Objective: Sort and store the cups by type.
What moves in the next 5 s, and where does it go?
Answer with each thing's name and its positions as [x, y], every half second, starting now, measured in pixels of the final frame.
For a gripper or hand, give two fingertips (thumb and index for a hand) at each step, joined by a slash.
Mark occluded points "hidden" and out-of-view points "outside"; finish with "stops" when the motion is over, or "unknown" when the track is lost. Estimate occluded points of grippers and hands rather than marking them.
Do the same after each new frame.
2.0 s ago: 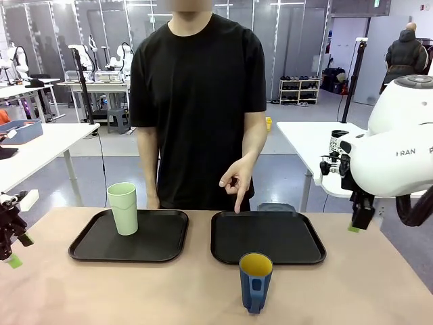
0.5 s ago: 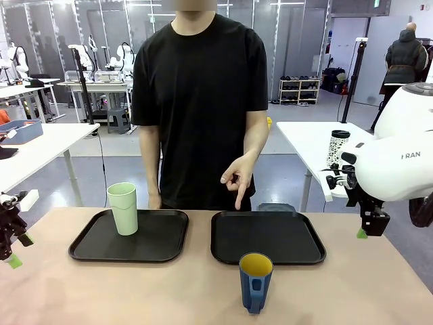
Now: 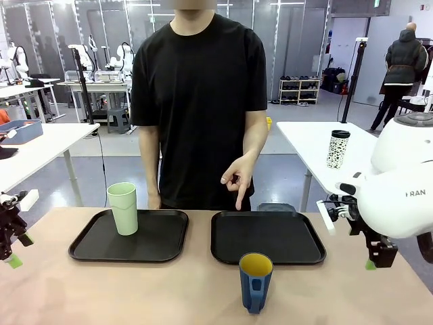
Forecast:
robot's right gripper: [355, 237]/[369, 267] [334, 245]/[343, 274] [317, 252]/[324, 280] [301, 257]/[310, 288] [295, 267]/[306, 298] [294, 264]/[304, 293] [295, 265]/[305, 294] [283, 271]/[293, 300] [274, 269]/[282, 297] [264, 270]/[271, 297] [258, 271]/[266, 298]

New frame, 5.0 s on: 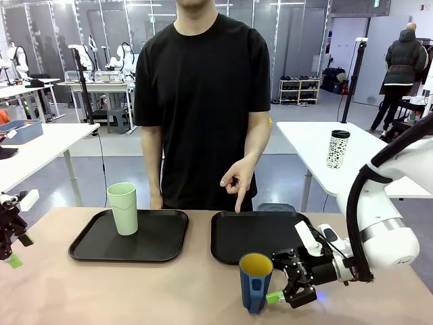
blue mug with yellow interior: [256, 282] [256, 282] [255, 281] [255, 281] [254, 281] [253, 280] [257, 270] [263, 248] [267, 234] [270, 223] [273, 215]
hand on the right: [221, 185]/[237, 212] [222, 185]/[238, 212] [222, 185]/[238, 212] [221, 185]/[238, 212] [221, 185]/[238, 213] [227, 188]/[234, 196] [254, 205]/[258, 211] [253, 209]/[257, 216] [250, 210]/[255, 217] [248, 210]/[253, 217] [246, 211]/[252, 217]
robot's right gripper: [258, 271]/[266, 298] [252, 272]/[261, 298] [247, 274]/[256, 300] [240, 272]/[249, 297] [237, 277]/[243, 295] [237, 275]/[244, 295] [241, 262]/[247, 282] [246, 237]/[252, 258] [246, 238]/[252, 259] [251, 228]/[256, 247] [262, 203]/[264, 217]

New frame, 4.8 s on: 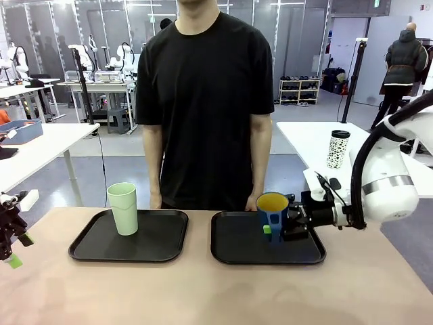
blue mug with yellow interior: [273, 216] [273, 212] [273, 209] [271, 210] [266, 218] [265, 221] [264, 223] stops
hand on the left: [160, 212]/[156, 222] [161, 212]/[157, 222] [161, 212]/[157, 223] [161, 213]/[157, 223] [161, 213]/[157, 223] [161, 212]/[157, 222] [162, 212]/[158, 222] [162, 211]/[158, 222] [161, 211]/[157, 221] [155, 211]/[151, 221] [147, 213]/[143, 223]
hand on the right: [246, 211]/[252, 217] [247, 211]/[252, 217] [247, 211]/[252, 217] [247, 210]/[252, 217] [246, 209]/[252, 216] [247, 210]/[252, 216] [247, 210]/[253, 216] [248, 210]/[254, 216] [246, 210]/[251, 216] [239, 210]/[244, 217] [230, 210]/[236, 217]
robot's right gripper: [259, 211]/[262, 227] [262, 198]/[264, 210] [263, 198]/[264, 210] [258, 207]/[259, 219] [254, 214]/[255, 226] [252, 220]/[253, 232] [254, 218]/[256, 234] [257, 219]/[258, 235] [264, 221]/[265, 237] [278, 222]/[280, 238] [302, 219]/[301, 235]

